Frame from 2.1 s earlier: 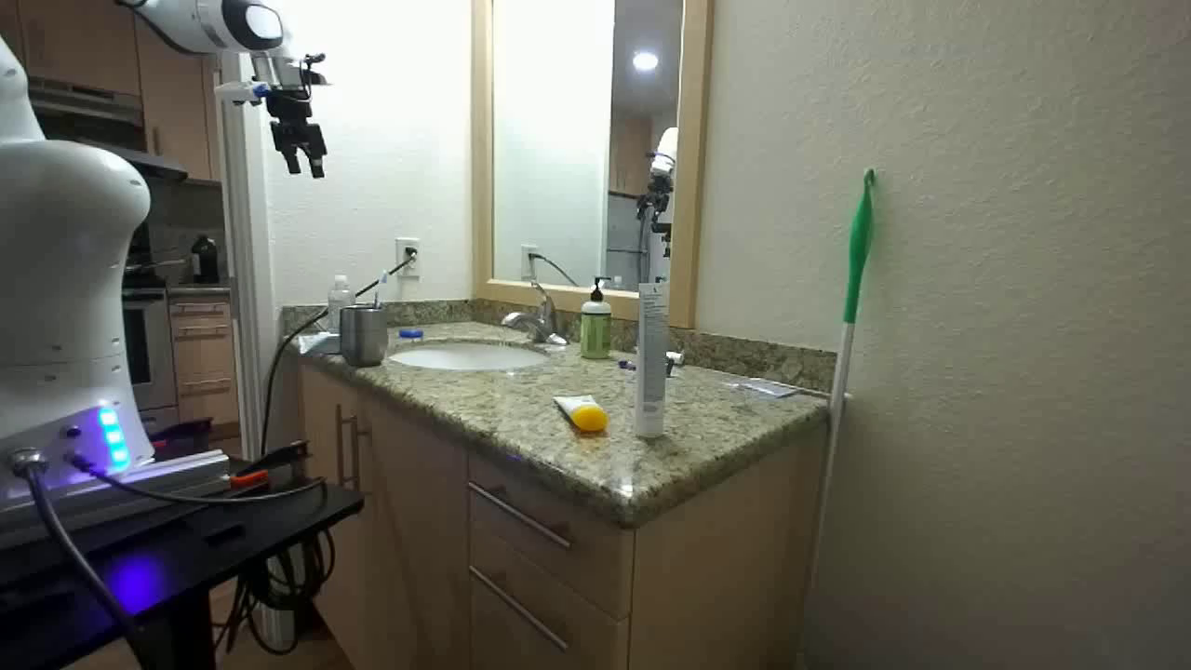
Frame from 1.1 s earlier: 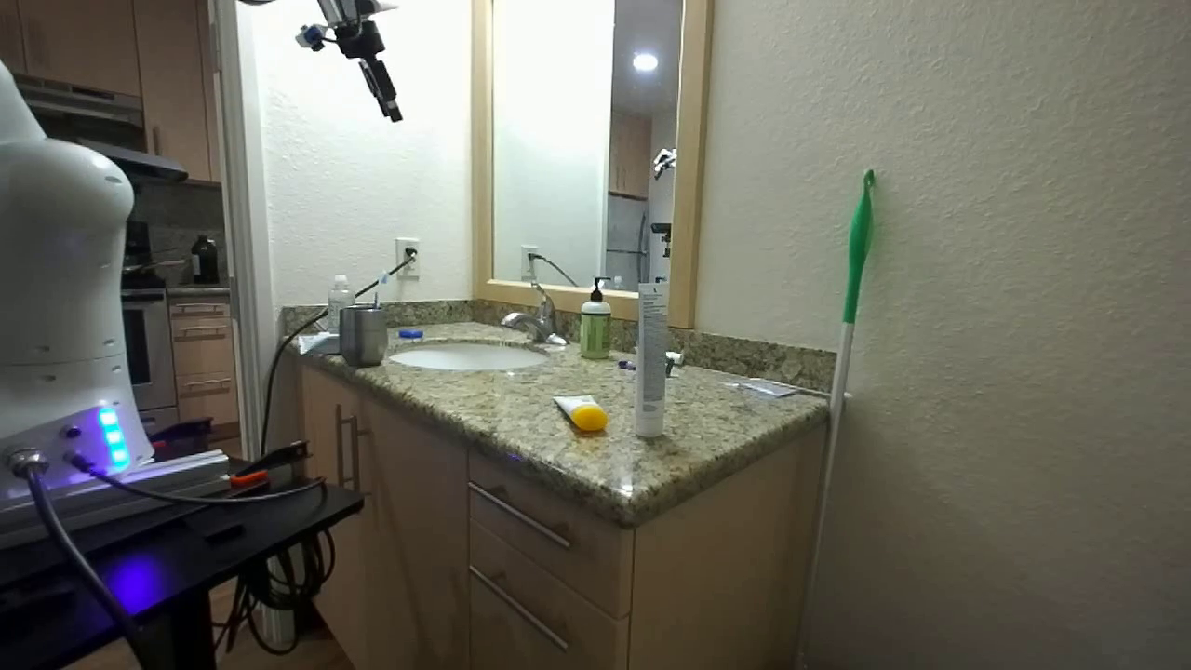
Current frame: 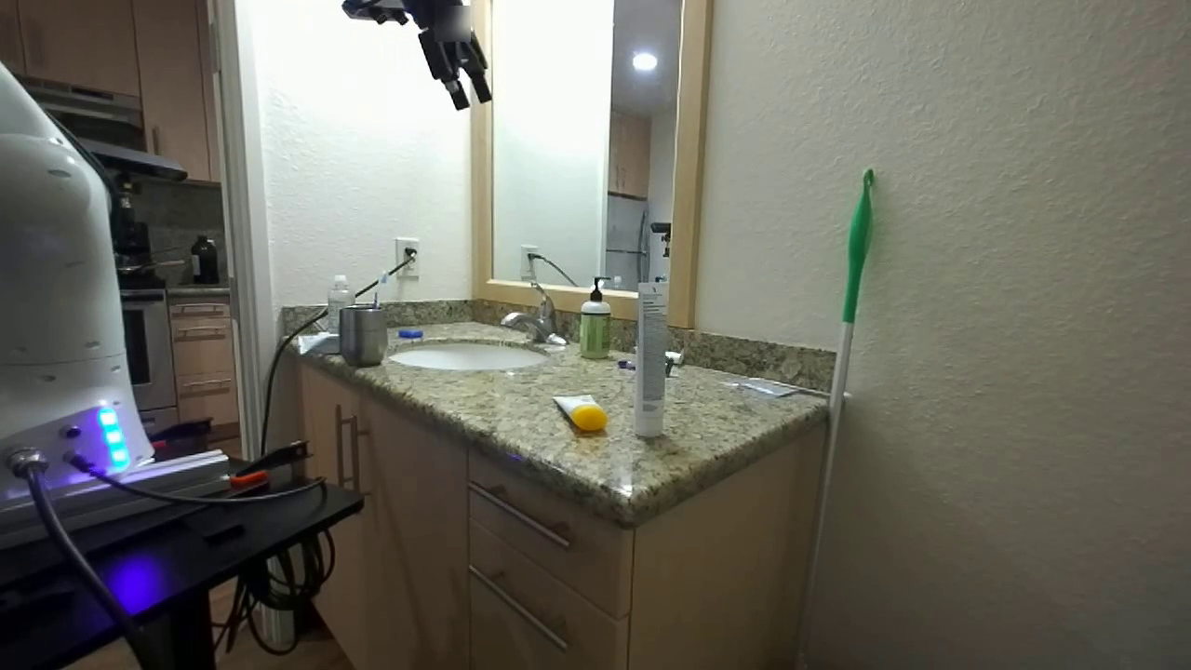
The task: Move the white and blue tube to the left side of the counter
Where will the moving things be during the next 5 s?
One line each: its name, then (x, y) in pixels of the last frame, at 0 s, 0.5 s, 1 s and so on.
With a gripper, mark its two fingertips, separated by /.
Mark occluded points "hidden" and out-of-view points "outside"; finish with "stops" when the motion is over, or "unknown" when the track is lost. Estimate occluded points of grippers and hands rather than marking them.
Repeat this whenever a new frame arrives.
gripper: (468, 108)/(488, 102) (489, 125)/(534, 116) (497, 142)/(530, 139) (599, 185)/(632, 195) (603, 187)/(625, 199) (603, 213)/(598, 212) (604, 236)/(589, 236) (658, 274)/(628, 284) (672, 286)/(644, 295) (662, 316)/(646, 319) (659, 312)/(655, 313)

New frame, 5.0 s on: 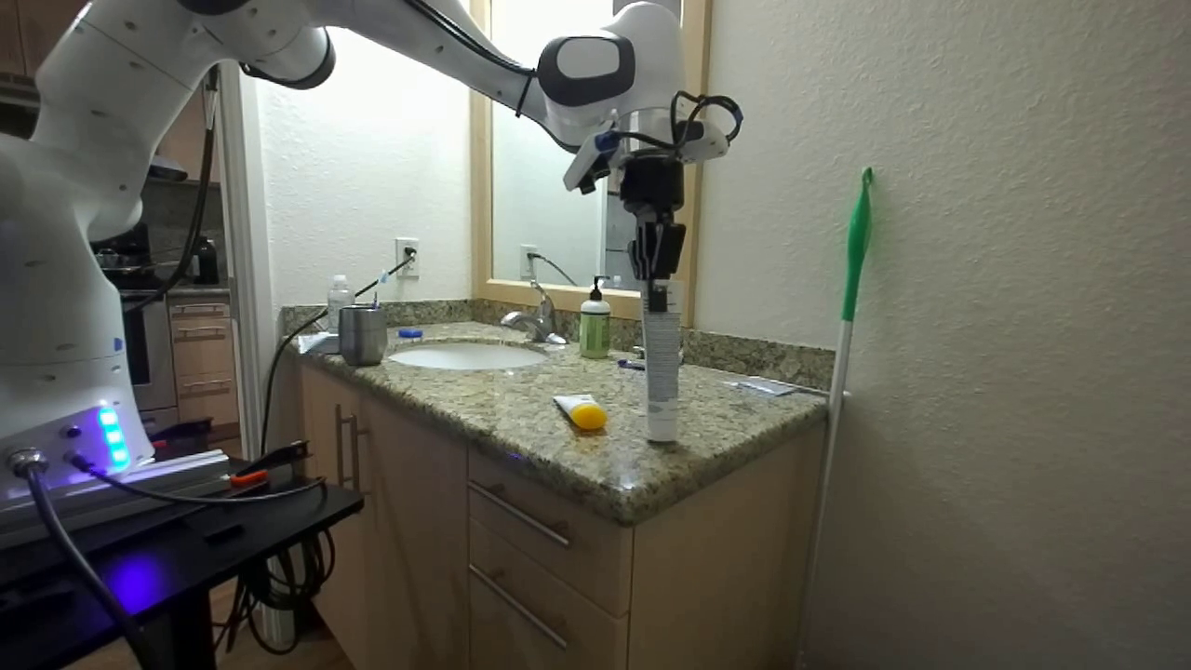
white and blue tube: (663, 359) (629, 276) (599, 205) (599, 209) (552, 212) (525, 214) (511, 227) (450, 239) (452, 252) (463, 269) (469, 282)
gripper: (659, 312)/(655, 313) (631, 234)/(628, 235) (599, 176)/(596, 177) (602, 174)/(598, 175) (550, 174)/(547, 175) (530, 180)/(526, 181) (510, 194)/(505, 194) (448, 219)/(443, 219) (457, 231)/(452, 231) (468, 257)/(464, 257) (468, 258)/(464, 258)

